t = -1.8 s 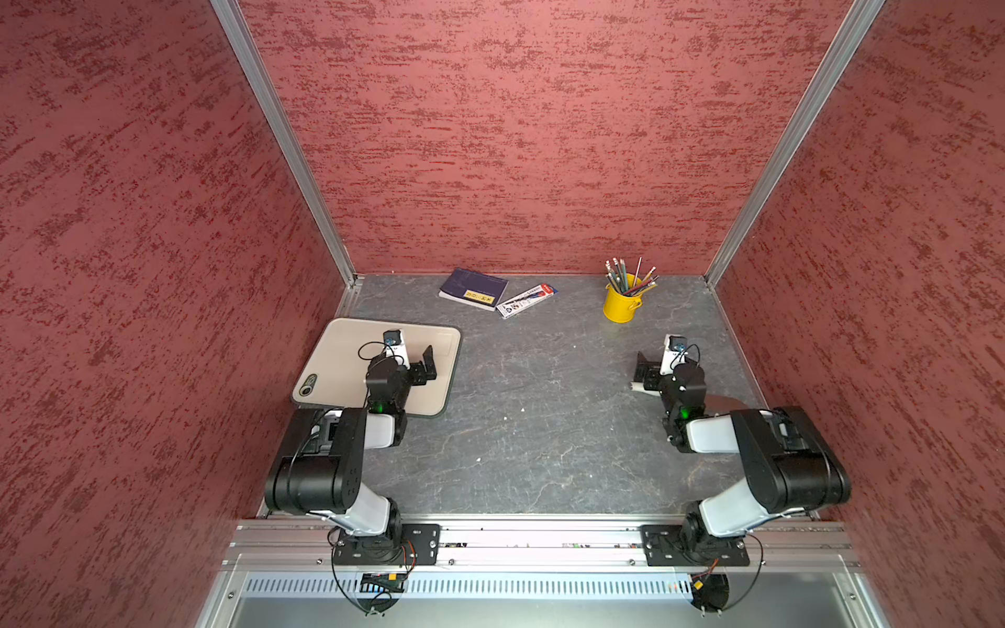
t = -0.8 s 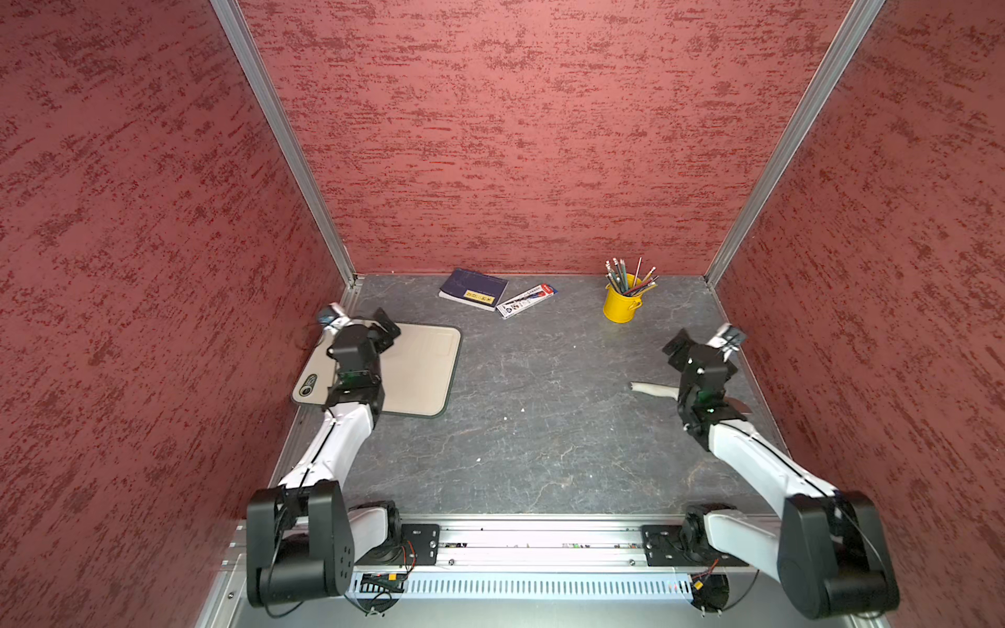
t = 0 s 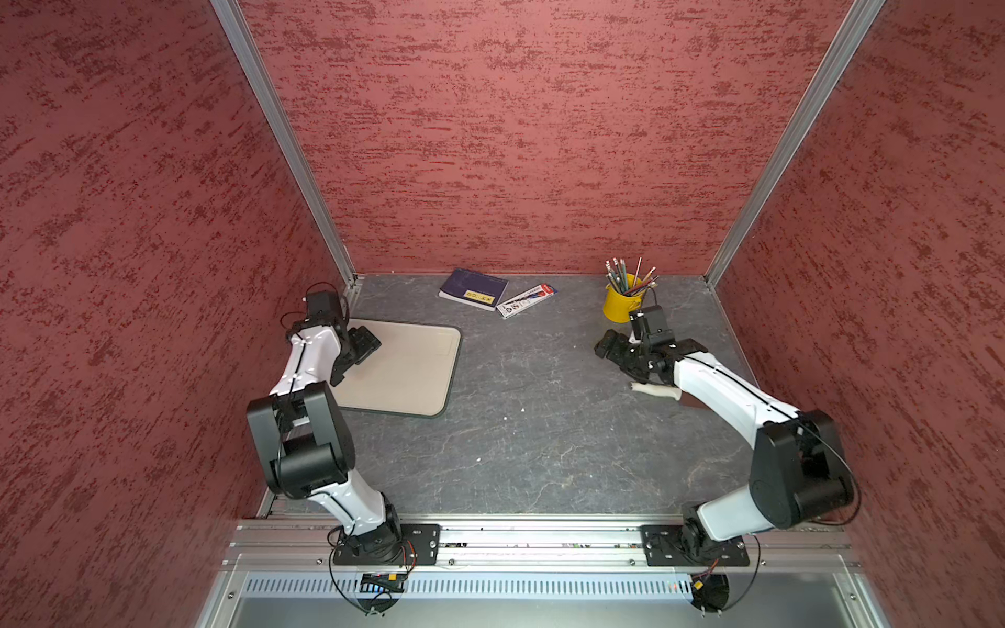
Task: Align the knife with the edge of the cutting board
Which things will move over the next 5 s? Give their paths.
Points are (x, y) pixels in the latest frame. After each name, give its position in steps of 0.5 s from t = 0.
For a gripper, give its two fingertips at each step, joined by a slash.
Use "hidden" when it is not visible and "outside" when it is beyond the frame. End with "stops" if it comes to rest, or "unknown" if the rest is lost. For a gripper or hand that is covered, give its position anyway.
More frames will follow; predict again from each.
beige cutting board: (378, 366) (378, 366) (378, 366) (396, 367) (453, 376) (496, 382) (500, 382) (519, 382) (537, 385) (547, 381) (548, 377)
robot's left gripper: (341, 375)/(370, 349) (367, 369)/(397, 352) (445, 377)/(470, 367) (463, 379)/(488, 371) (543, 387)/(568, 381) (449, 355)/(469, 337) (413, 386)/(435, 366) (444, 395)/(469, 381) (466, 405)/(492, 391) (469, 400)/(494, 385) (470, 393)/(494, 377)
robot's right gripper: (597, 347)/(625, 366) (573, 347)/(600, 366) (570, 339)/(595, 360) (570, 338)/(595, 360) (572, 341)/(598, 363) (569, 361)/(595, 383) (557, 379)/(585, 399) (567, 383)/(599, 399) (588, 381)/(621, 396) (590, 378)/(623, 392) (591, 373)/(623, 387)

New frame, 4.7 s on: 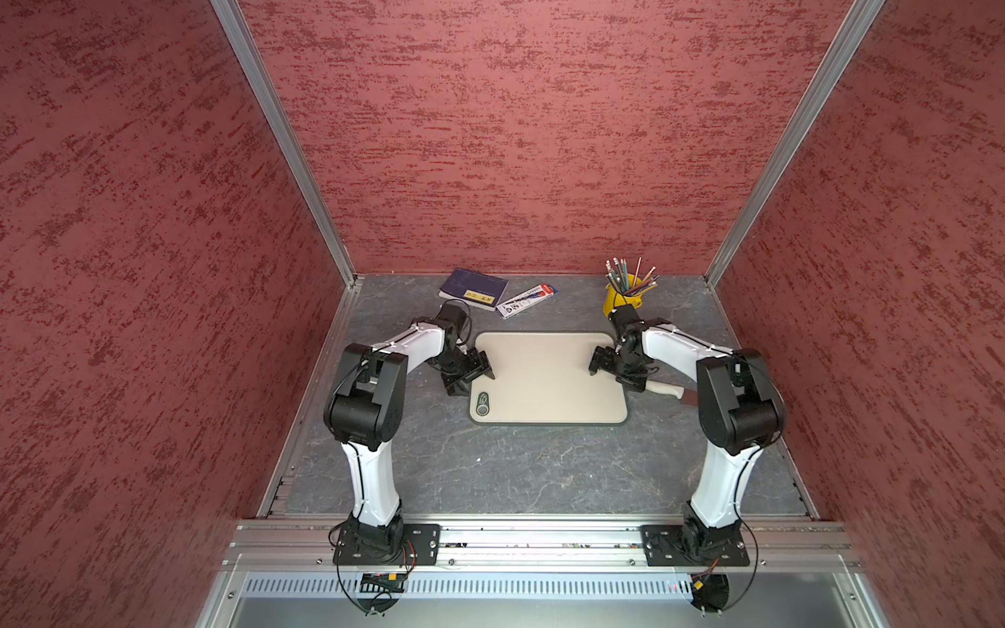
beige cutting board: (548, 377) (548, 377) (550, 364) (559, 353) (567, 346) (550, 345) (545, 345) (545, 347) (543, 350) stops
robot's left gripper: (470, 393)/(494, 378) (470, 392)/(494, 377) (473, 379)/(496, 364) (479, 365)/(501, 349) (495, 352)/(516, 336) (474, 361)/(493, 343) (472, 362)/(491, 345) (472, 363)/(491, 347) (468, 369)/(488, 353) stops
robot's right gripper: (591, 373)/(623, 388) (590, 373)/(623, 387) (591, 361)/(623, 375) (596, 352)/(627, 367) (610, 345)/(640, 362) (589, 340)/(618, 355) (586, 341)/(616, 355) (586, 342)/(615, 356) (584, 345)/(614, 360) stops

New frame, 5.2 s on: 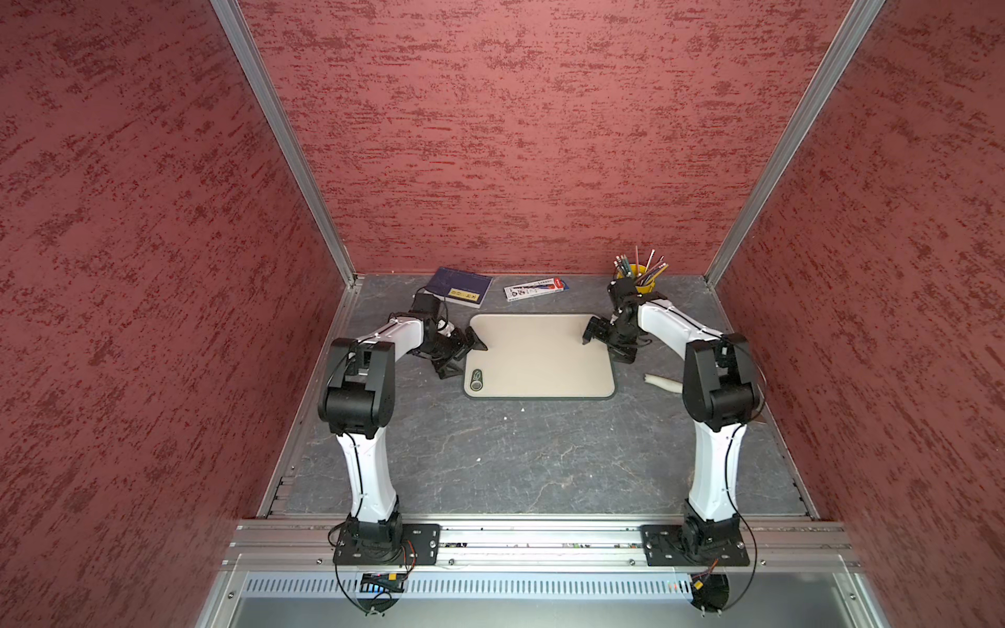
white-handled knife: (707, 399) (707, 399) (707, 399) (705, 403) (705, 403) (705, 403) (705, 403) (705, 402) (703, 392) (660, 357) (619, 368)
robot's left gripper: (463, 372)/(486, 349) (458, 379)/(482, 356) (434, 374)/(463, 350) (437, 403)/(469, 382) (436, 404)/(468, 383) (435, 408)/(468, 387) (434, 409)/(467, 388) (434, 410)/(467, 390) (434, 412)/(467, 391) (433, 416)/(466, 396) (428, 427)/(462, 408)
robot's right gripper: (585, 342)/(615, 359) (608, 330)/(636, 354) (658, 371)/(675, 404) (661, 379)/(670, 409) (664, 380)/(672, 408) (668, 382)/(674, 406) (668, 382)/(674, 405) (665, 381)/(670, 402) (666, 387)/(669, 396) (649, 375)/(659, 381) (612, 394)/(624, 394)

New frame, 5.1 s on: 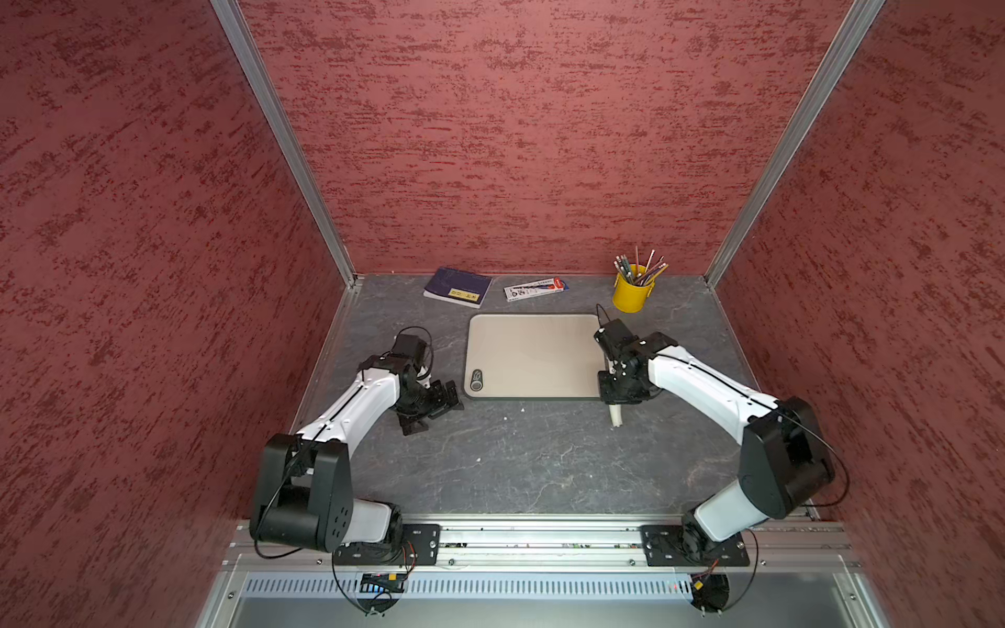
white-handled knife: (611, 372) (603, 383) (602, 382) (602, 383) (601, 386) (601, 388) (601, 388) stops
robot's right gripper: (608, 399)/(620, 399) (602, 411)/(615, 410) (602, 408)/(614, 408) (601, 411)/(613, 410) (600, 415)/(612, 414) (600, 419)/(612, 417) (600, 420)/(611, 419) (598, 421)/(610, 421) stops

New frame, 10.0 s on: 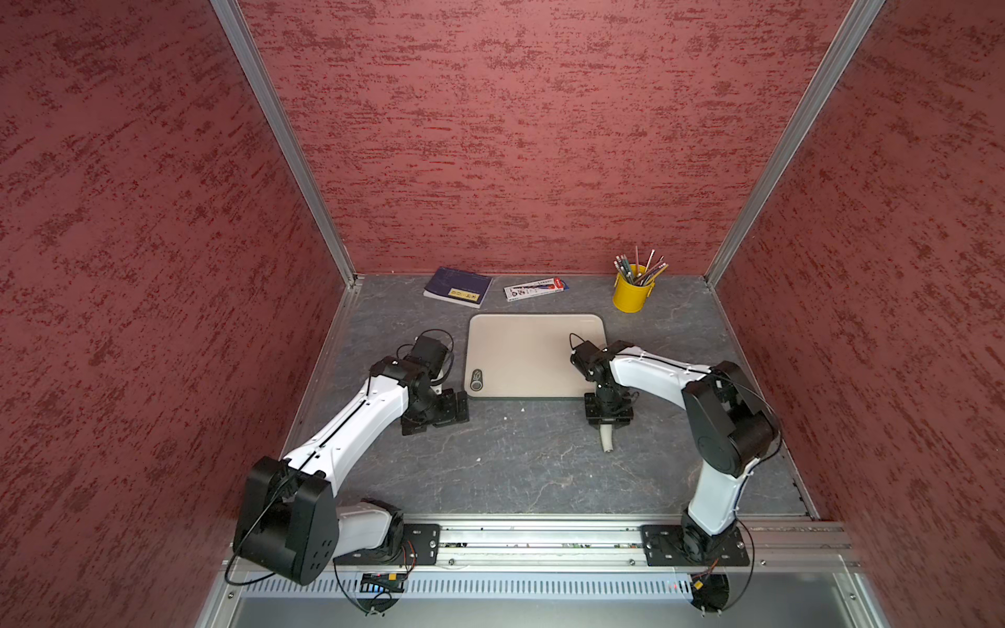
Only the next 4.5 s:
robot's left gripper: (426, 428)/(466, 419) (427, 428)/(467, 419) (427, 428)/(468, 420) (427, 428)/(468, 420) (427, 428)/(468, 420) (428, 428)/(468, 420) (427, 426)/(467, 419) (399, 380)/(441, 374) (379, 384)/(418, 376) (388, 354)/(425, 349)
robot's right gripper: (599, 427)/(617, 426) (599, 425)/(617, 425) (599, 426)/(617, 426) (600, 426)/(618, 427) (601, 426)/(619, 427) (601, 426)/(620, 426) (593, 391)/(628, 393) (637, 335)/(681, 340) (654, 362)/(693, 370) (649, 352)/(687, 357)

